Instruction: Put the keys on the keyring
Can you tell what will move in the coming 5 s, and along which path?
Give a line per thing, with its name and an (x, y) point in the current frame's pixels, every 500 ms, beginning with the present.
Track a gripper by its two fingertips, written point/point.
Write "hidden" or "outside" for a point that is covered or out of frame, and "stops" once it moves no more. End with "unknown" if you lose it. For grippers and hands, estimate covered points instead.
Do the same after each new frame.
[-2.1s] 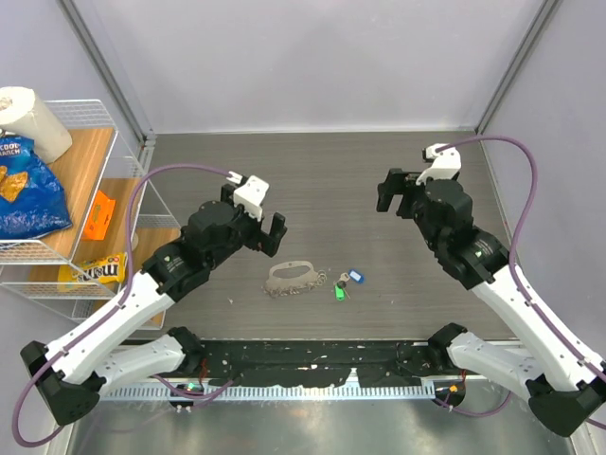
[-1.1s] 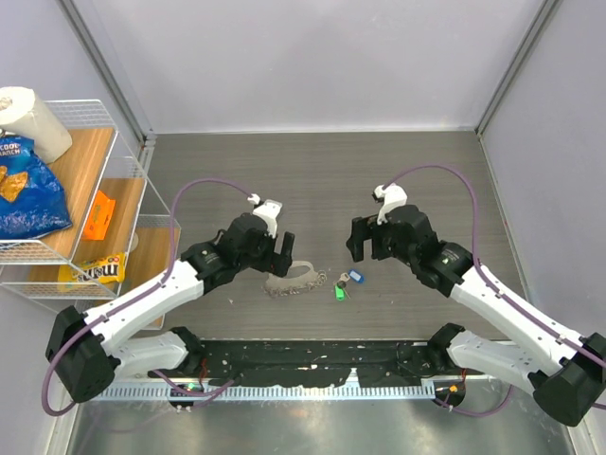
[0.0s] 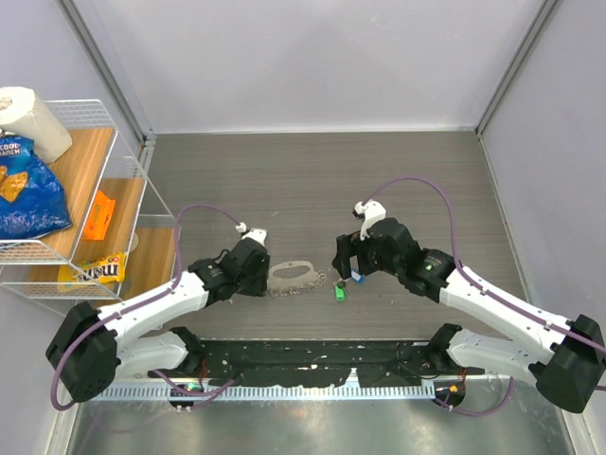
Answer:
robot's left gripper: (255, 284)/(265, 285) (257, 284)/(265, 285) (259, 284)/(265, 285) (264, 282)/(264, 282) (259, 277)/(269, 278) (258, 279)/(266, 280) (258, 278)/(264, 279) (266, 278)/(268, 279) (268, 275)/(268, 275) (267, 266)/(269, 267) (259, 272)/(271, 276)
robot's right gripper: (334, 263)/(361, 252) (333, 265)/(359, 253) (332, 267)/(358, 255) (331, 268)/(357, 257) (330, 270)/(355, 258) (329, 271)/(354, 259) (327, 273)/(352, 260) (326, 274)/(351, 261) (325, 273)/(350, 260) (319, 268)/(341, 250) (319, 274)/(341, 255)

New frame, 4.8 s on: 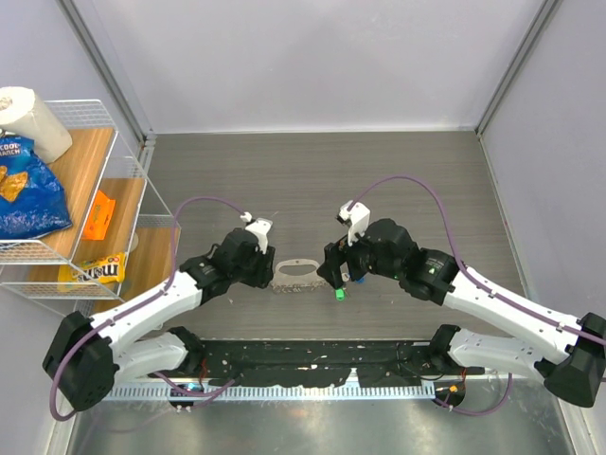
metal keyring holder with rings: (298, 276) (298, 276) (298, 276) (298, 276) (298, 275) (295, 271) (290, 272) (289, 287) (288, 305) (283, 316) (296, 313)
robot's left gripper: (260, 270)/(272, 274) (261, 274)/(270, 277) (262, 276)/(269, 277) (263, 276)/(268, 277) (267, 276)/(270, 277) (270, 274)/(270, 274) (272, 259)/(272, 259) (283, 268)/(283, 268) (287, 283)/(287, 283) (287, 293)/(287, 293) (288, 299)/(288, 299)
robot's right gripper: (319, 271)/(341, 253) (319, 274)/(341, 256) (318, 276)/(340, 258) (318, 279)/(340, 260) (318, 281)/(339, 262) (317, 281)/(339, 262) (313, 274)/(334, 252) (312, 275)/(327, 248) (308, 299)/(312, 273) (301, 302)/(303, 282) (296, 306)/(296, 288)

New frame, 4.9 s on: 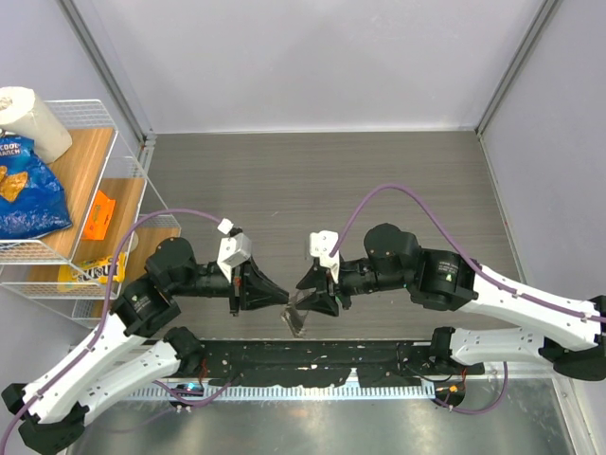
metal keyring holder with rings: (297, 312) (282, 324) (263, 326) (255, 321) (255, 321) (255, 321) (255, 321) (255, 321) (253, 321) (258, 312) (266, 300)
robot's left gripper: (288, 299)/(288, 299) (288, 300)/(288, 300) (287, 292)/(287, 292) (262, 262)/(273, 267) (232, 266)/(251, 267) (239, 283)/(251, 284) (240, 286)/(251, 288) (240, 289)/(247, 290) (242, 292)/(243, 292) (247, 289)/(247, 289) (260, 270)/(261, 270)
robot's right gripper: (296, 306)/(297, 287) (293, 305)/(293, 289) (299, 310)/(300, 282) (292, 312)/(302, 284) (281, 311)/(297, 290) (286, 315)/(301, 295) (285, 315)/(301, 295) (284, 316)/(300, 296) (284, 317)/(300, 297) (287, 317)/(302, 295) (287, 298)/(301, 272)

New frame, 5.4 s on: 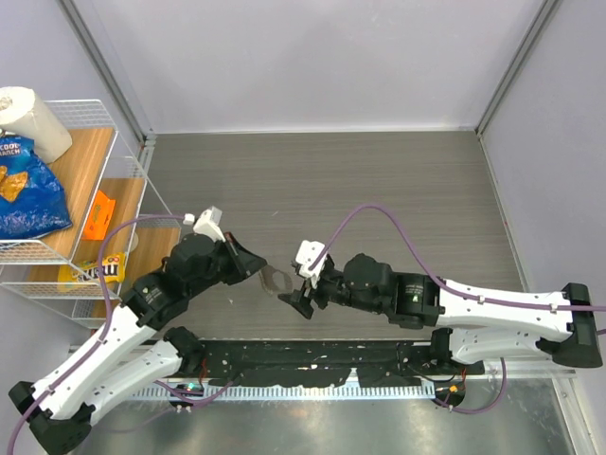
metal keyring holder with rings: (276, 282) (278, 278) (280, 276) (281, 274) (284, 268) (281, 268) (282, 267) (281, 270) (295, 266) (310, 259) (342, 272)
robot's left gripper: (264, 260)/(264, 260) (270, 253)/(270, 253) (274, 254)/(274, 254) (274, 252)/(274, 252) (274, 252)/(274, 252) (275, 251)/(275, 251) (275, 251)/(275, 251) (276, 251)/(276, 251) (276, 250)/(276, 250) (279, 257)/(283, 252) (283, 262)/(287, 260)
robot's right gripper: (280, 295)/(292, 264) (277, 293)/(288, 266) (276, 273)/(288, 255) (275, 273)/(283, 261) (273, 268)/(282, 258) (272, 268)/(279, 260) (273, 263)/(279, 255) (275, 259)/(280, 253) (278, 254)/(278, 253) (296, 248)/(296, 247) (338, 261)/(338, 260)

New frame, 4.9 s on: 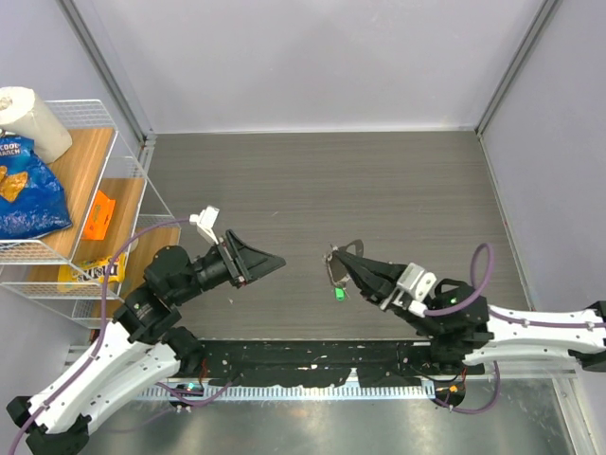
metal keyring holder with rings: (344, 263) (332, 300) (303, 308) (298, 305) (295, 302) (283, 302) (272, 303) (279, 306) (280, 301) (282, 288) (285, 290)
robot's left gripper: (280, 263)/(284, 259) (295, 258)/(295, 263) (284, 274)/(279, 288) (278, 281)/(273, 294) (275, 284)/(271, 295) (274, 284)/(271, 294) (274, 285)/(271, 292) (273, 286)/(272, 288) (274, 284)/(274, 284) (280, 272)/(280, 272) (278, 267)/(278, 267)
robot's right gripper: (334, 251)/(334, 251) (338, 286)/(338, 285) (314, 287)/(314, 286) (300, 287)/(301, 287) (289, 292)/(289, 291) (281, 289)/(281, 288) (277, 289)/(277, 288) (277, 289)/(277, 288) (278, 292)/(279, 286) (320, 284)/(328, 261) (329, 267)/(344, 256)

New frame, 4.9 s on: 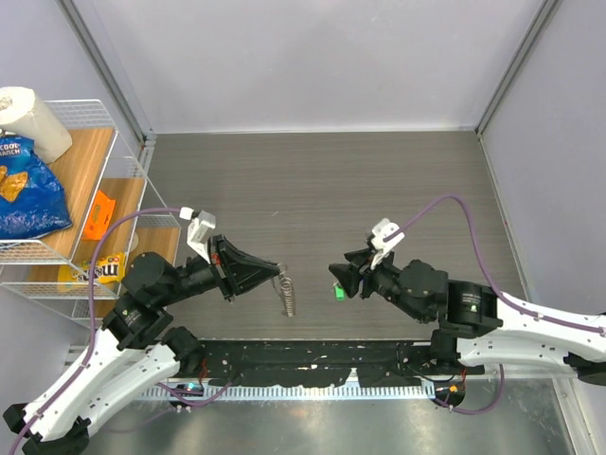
metal keyring holder with rings: (285, 290) (290, 288) (288, 291) (286, 300) (286, 299) (282, 296) (281, 298) (281, 295) (297, 300) (298, 311) (291, 313)
robot's left gripper: (279, 267)/(279, 267) (278, 267)/(278, 267) (279, 272)/(279, 272) (277, 274)/(277, 274) (275, 275)/(275, 275) (274, 276)/(274, 276) (273, 277)/(273, 277) (274, 275)/(271, 282) (268, 282)/(268, 282) (220, 339)/(220, 339) (189, 400)/(189, 400)
robot's right gripper: (330, 267)/(344, 255) (325, 271)/(337, 259) (321, 273)/(328, 255) (307, 288)/(310, 266) (297, 283)/(300, 262) (285, 284)/(287, 267) (280, 278)/(280, 277) (282, 278)/(282, 277) (300, 273)/(300, 272) (305, 283)/(305, 282) (290, 296)/(290, 295)

